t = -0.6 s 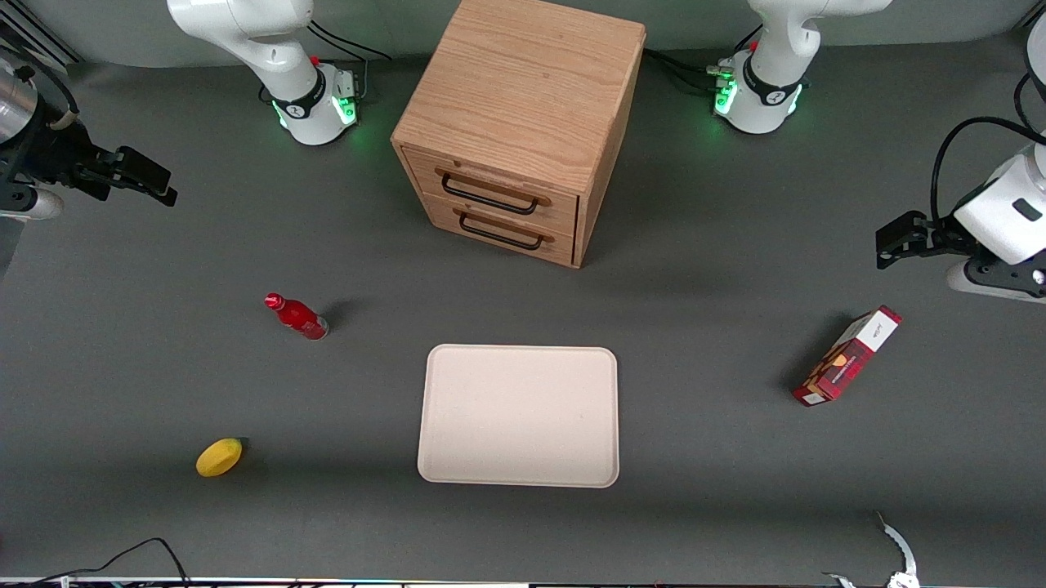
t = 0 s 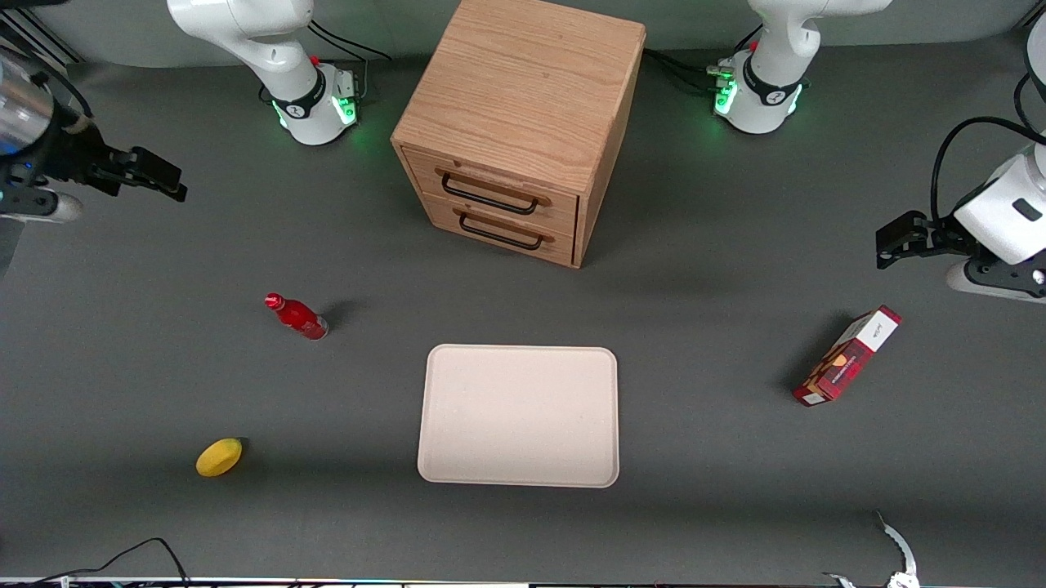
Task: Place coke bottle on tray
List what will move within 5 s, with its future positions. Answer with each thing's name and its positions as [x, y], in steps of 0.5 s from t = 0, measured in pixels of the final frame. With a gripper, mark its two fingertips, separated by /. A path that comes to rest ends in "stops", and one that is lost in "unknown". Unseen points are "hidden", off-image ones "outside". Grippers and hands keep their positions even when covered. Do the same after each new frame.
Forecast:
red coke bottle: [297, 317] [297, 317] [297, 317] [297, 317] [297, 317] [291, 318] [304, 328] [324, 341] [410, 422] [436, 438] [436, 439]
gripper: [122, 191]/[182, 196] [196, 251]/[247, 257] [231, 271]/[276, 276] [245, 294]/[288, 298] [264, 302]/[288, 305] [269, 307]/[284, 309] [215, 292]/[234, 294] [282, 319]/[301, 324] [384, 410]/[398, 419] [412, 422]/[424, 432] [388, 408]/[425, 437]

